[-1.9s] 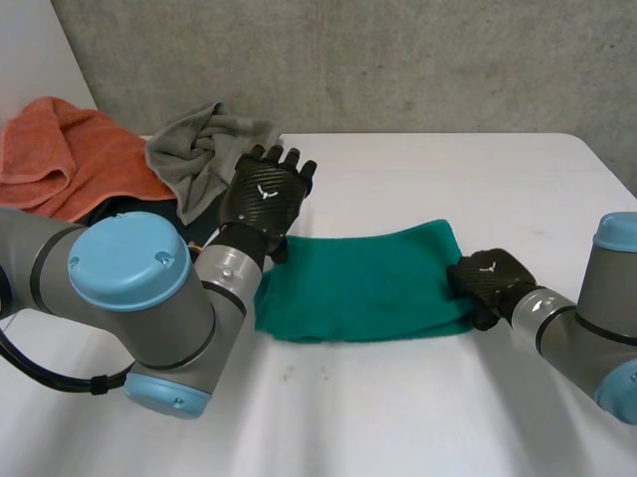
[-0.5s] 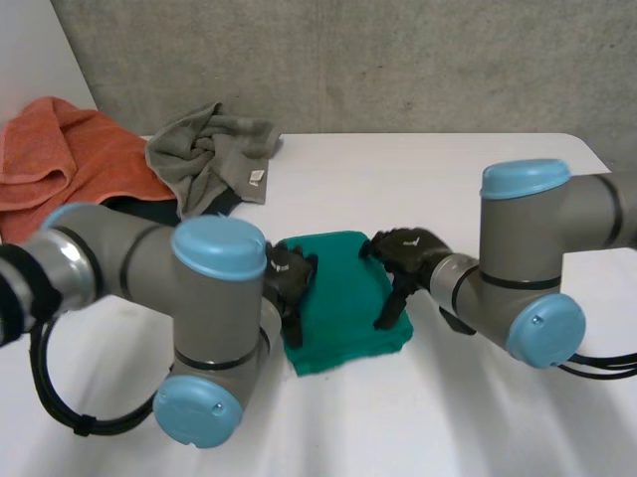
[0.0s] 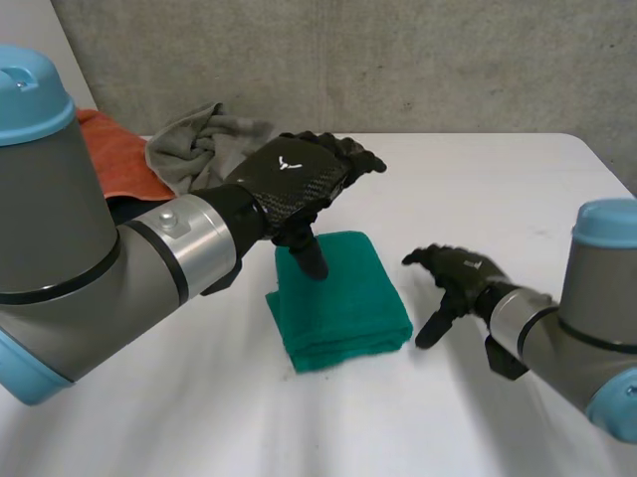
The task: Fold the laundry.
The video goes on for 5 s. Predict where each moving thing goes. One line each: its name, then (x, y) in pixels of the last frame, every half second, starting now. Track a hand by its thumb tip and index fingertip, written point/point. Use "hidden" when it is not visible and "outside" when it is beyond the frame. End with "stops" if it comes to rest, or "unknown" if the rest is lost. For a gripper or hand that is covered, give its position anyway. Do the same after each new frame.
green cloth: (338, 301) (334, 300) (467, 233) (545, 211) (583, 205) stops
orange towel: (70, 166) (70, 166) (70, 166) (70, 166) (70, 166) (70, 166) (71, 166) (71, 167) (213, 192) (285, 271) (297, 289)
left robot hand: (320, 275)/(383, 167) (316, 282)/(379, 176) (318, 276)/(378, 168) (320, 280)/(378, 173) (311, 267)/(362, 160) (287, 225)/(324, 113) (180, 200)/(207, 118) (73, 176)/(89, 122) (293, 153)/(305, 99) (270, 222)/(295, 132) (191, 304)/(221, 211)
right robot hand: (421, 344)/(405, 261) (370, 341)/(362, 286) (504, 235)/(497, 202) (588, 218)/(588, 190) (631, 221)/(635, 194) outside outside (451, 275)/(403, 193) (481, 239)/(445, 152) (488, 270)/(453, 183) (477, 292)/(451, 232)

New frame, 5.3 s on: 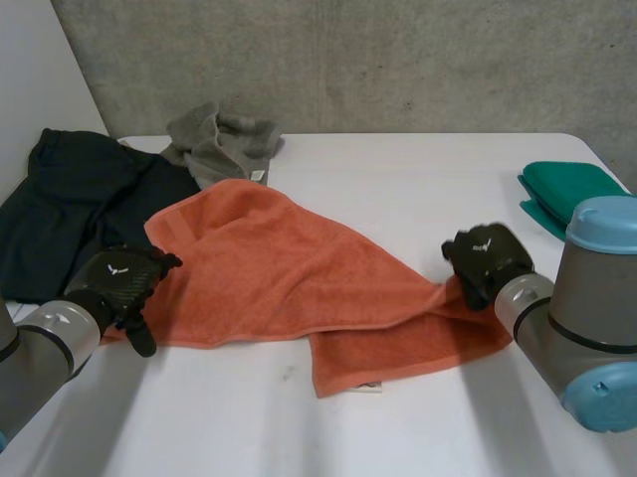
orange towel: (299, 288) (301, 285) (308, 282) (331, 245) (362, 210) (378, 246) (377, 272) (377, 297) (374, 301) (368, 272) (366, 261)
left robot hand: (147, 352)/(179, 262) (130, 347)/(165, 265) (119, 334)/(150, 272) (91, 240)/(108, 197) (91, 119)/(104, 79) (179, 149)/(195, 113) (158, 246)/(182, 208) (137, 343)/(169, 304) (140, 362)/(170, 324) (178, 262)/(193, 229) (176, 239)/(190, 175)
right robot hand: (470, 301)/(449, 260) (483, 279)/(462, 238) (493, 269)/(474, 230) (501, 262)/(483, 224) outside (584, 130)/(567, 96) (600, 221)/(579, 189) (617, 311)/(591, 281) (605, 330)/(579, 300) (548, 241)/(529, 208) (558, 240)/(542, 178)

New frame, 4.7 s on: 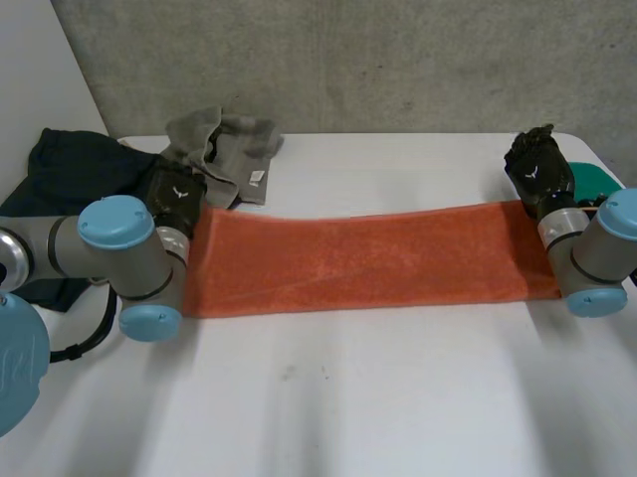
orange towel: (366, 260) (366, 261) (381, 262) (443, 269) (428, 279) (366, 280) (366, 280) (366, 280) (365, 280) (368, 282) (378, 288)
left robot hand: (193, 223)/(202, 191) (165, 250)/(182, 164) (174, 260)/(189, 176) (177, 268)/(195, 185) (170, 255)/(189, 160) (187, 241)/(206, 145) (224, 251)/(245, 161) (261, 261)/(283, 176) (279, 259)/(301, 183) (243, 231)/(256, 165) (268, 267)/(288, 176)
right robot hand: (526, 206)/(510, 171) (579, 262)/(564, 183) (597, 271)/(581, 218) outside (505, 230)/(478, 190) (291, 307)/(257, 263) (349, 311)/(318, 267) (407, 315)/(378, 270) (456, 319)/(430, 275) (473, 318)/(448, 277) (453, 304)/(428, 268)

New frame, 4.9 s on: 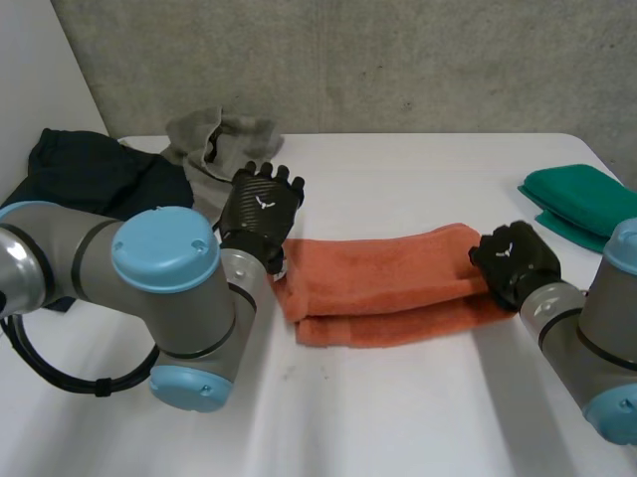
orange towel: (390, 287) (328, 289) (328, 290) (328, 291) (328, 291) (325, 284) (360, 233) (447, 172) (518, 176) (588, 181) (578, 182)
left robot hand: (277, 270)/(299, 181) (231, 253)/(245, 159) (257, 252)/(285, 155) (282, 251)/(325, 151) (299, 258)/(355, 157) (301, 270)/(362, 171) (296, 266)/(356, 166) (288, 260)/(345, 160) (285, 265)/(338, 167) (283, 269)/(331, 174) (280, 280)/(329, 185)
right robot hand: (500, 300)/(475, 261) (265, 318)/(239, 292) (304, 323)/(273, 273) (344, 329)/(307, 254) (364, 341)/(326, 255) (348, 337)/(318, 271) (379, 250)/(356, 206) (447, 159)/(425, 115) outside outside (622, 236)/(592, 163)

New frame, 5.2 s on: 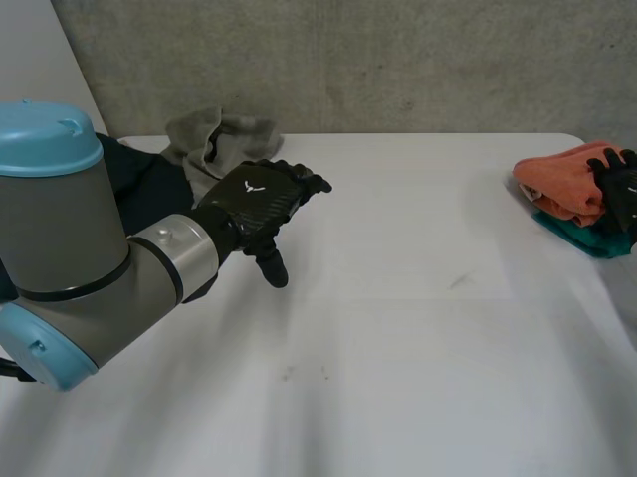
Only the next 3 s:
left robot hand: (280, 283)/(328, 189) (276, 268)/(327, 167) (237, 245)/(280, 156) (164, 212)/(190, 157) (99, 169)/(109, 139) (304, 184)/(313, 145) (140, 193)/(153, 149)
right robot hand: (622, 236)/(592, 163) outside outside outside (426, 315)/(389, 233) (456, 276)/(428, 188) (459, 274)/(431, 188)

